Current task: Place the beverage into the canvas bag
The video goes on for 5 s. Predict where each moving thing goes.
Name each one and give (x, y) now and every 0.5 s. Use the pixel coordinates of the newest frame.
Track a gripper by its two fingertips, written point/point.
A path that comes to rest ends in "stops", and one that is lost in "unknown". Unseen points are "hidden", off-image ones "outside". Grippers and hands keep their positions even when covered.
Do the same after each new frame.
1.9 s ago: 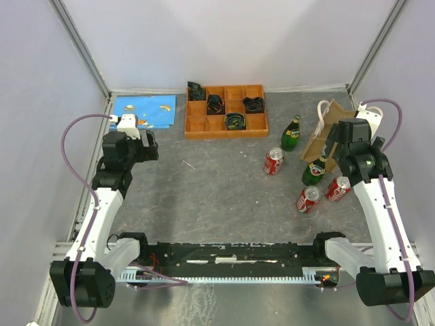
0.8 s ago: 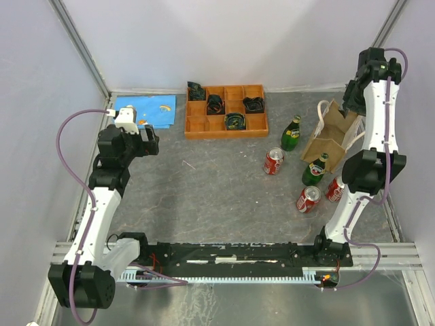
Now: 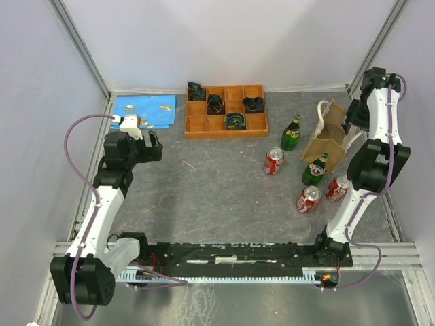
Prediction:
brown canvas bag: (330, 136) (327, 137) (325, 104) (269, 100) (233, 154) (225, 177) (226, 177) (226, 177) (226, 177) (231, 186) (235, 189)
robot's left gripper: (138, 146)/(161, 145) (138, 142)/(161, 141) (137, 138)/(159, 137) (129, 143)/(152, 138) (130, 150)/(152, 143) (143, 145)/(163, 142) (166, 146)/(183, 148) (193, 143)/(211, 146) (202, 160)/(208, 161) (205, 169)/(207, 169) (206, 176)/(207, 177)
robot's right gripper: (348, 135)/(368, 141) (350, 141)/(350, 141) (366, 86)/(366, 86) (287, 85)/(287, 85) (249, 158)/(249, 158) (237, 169)/(240, 171) (228, 164)/(247, 171) (236, 160)/(256, 165) (252, 164)/(253, 164) (262, 176)/(262, 176) (266, 180)/(266, 180)

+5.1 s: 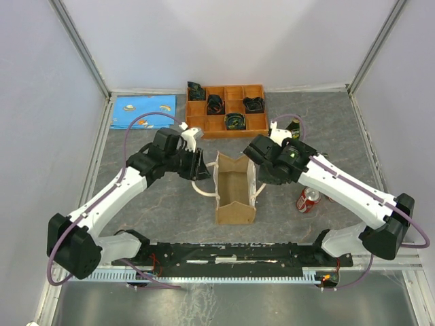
red cola can: hidden (273, 161) (273, 161) (273, 161) (273, 161) (273, 161) (272, 162) (271, 162) (272, 158) (258, 131) (244, 159)
robot's left gripper: (204, 173)/(211, 176) (199, 152)/(216, 158) (185, 143)/(204, 145) (184, 145)/(202, 147) (184, 146)/(202, 149) (183, 146)/(202, 149) (184, 146)/(202, 149) (184, 147)/(202, 149) (184, 147)/(202, 150) (184, 148)/(202, 151) (184, 151)/(202, 153)
robot's right gripper: (264, 178)/(269, 179) (259, 141)/(280, 146) (275, 122)/(295, 124) (270, 147)/(289, 146) (267, 157)/(285, 157) (267, 159)/(283, 159) (266, 160)/(283, 161) (264, 163)/(283, 164) (266, 159)/(282, 160) (252, 124)/(271, 125) (236, 162)/(255, 158)

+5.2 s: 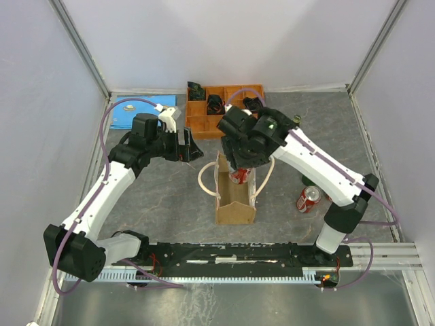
red cola can: (240, 171) (232, 175) (227, 176) stops
robot's right gripper: (234, 170)/(253, 165) (222, 173)/(240, 168) (221, 178)/(237, 172) (220, 179)/(235, 172) (219, 178)/(235, 171) (219, 174)/(240, 165) (258, 116)/(285, 116) (309, 174)/(336, 179) (303, 188)/(327, 195) (299, 193)/(321, 200) (300, 197)/(318, 203)

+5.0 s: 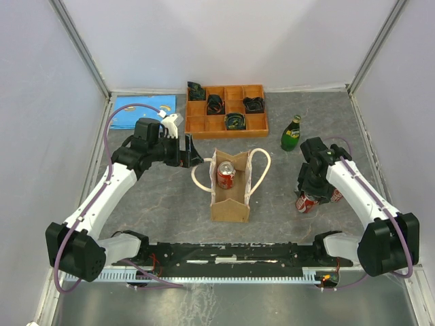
red cola can: (308, 200) (307, 193) (298, 177) (260, 135) (242, 161) (243, 161) (241, 164) (241, 177) (240, 180) stops
robot's right gripper: (300, 197)/(318, 203) (300, 190)/(318, 196) (295, 176)/(314, 181) (252, 131)/(271, 131) (235, 166)/(254, 162) (236, 167)/(255, 163) (236, 168)/(255, 164) (234, 180)/(252, 175) (233, 181)/(250, 175) (235, 184)/(251, 178) (234, 185)/(252, 177)

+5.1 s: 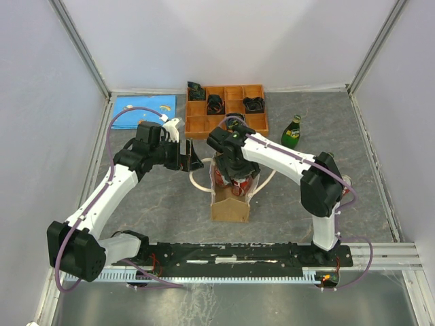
red cola can: (338, 188) hidden (338, 188) (338, 188) (338, 188) (338, 188) (340, 190) (349, 172) (353, 136) (274, 113) (226, 152)
robot's right gripper: (234, 185)/(253, 177) (228, 168)/(249, 161) (293, 115)/(318, 118) (359, 155)/(383, 169) (341, 174)/(360, 189) (335, 179)/(353, 195) (335, 185)/(346, 196) (342, 176)/(356, 188) (352, 120)/(368, 134) (266, 108)/(283, 114) (215, 168)/(233, 164)

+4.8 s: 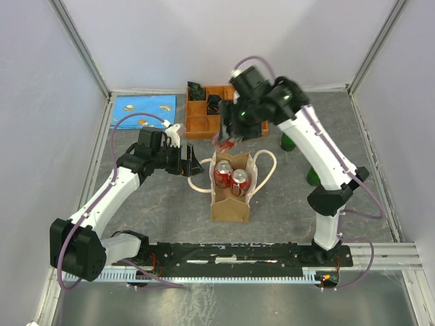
red cola can: (227, 140) (224, 168) (222, 179) (222, 184) (222, 188) stops
robot's right gripper: (222, 139)/(240, 139) (217, 175)/(235, 170) (216, 181)/(233, 176) (216, 185)/(233, 180) (216, 189)/(232, 184) (216, 191)/(232, 185) (215, 191)/(234, 184) (209, 181)/(229, 174) (263, 116)/(286, 117) (331, 139)/(351, 144) (321, 159)/(336, 163)

